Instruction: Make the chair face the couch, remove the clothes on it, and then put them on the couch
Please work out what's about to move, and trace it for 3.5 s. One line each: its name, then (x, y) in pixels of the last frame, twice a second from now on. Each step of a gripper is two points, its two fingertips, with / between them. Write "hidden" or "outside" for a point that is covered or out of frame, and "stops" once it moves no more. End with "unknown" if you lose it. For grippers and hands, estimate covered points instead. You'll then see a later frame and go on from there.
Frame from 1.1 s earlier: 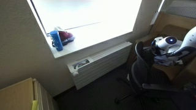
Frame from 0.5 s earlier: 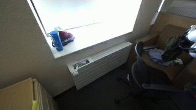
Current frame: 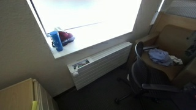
dark green garment: (194, 46) (190, 46) (183, 45) (177, 44) (177, 49) (181, 54) (182, 59) (178, 63)
gripper: outside outside outside (187, 36)/(186, 36) (182, 42)/(181, 42) (193, 43)/(192, 43) outside/(194, 42) unknown

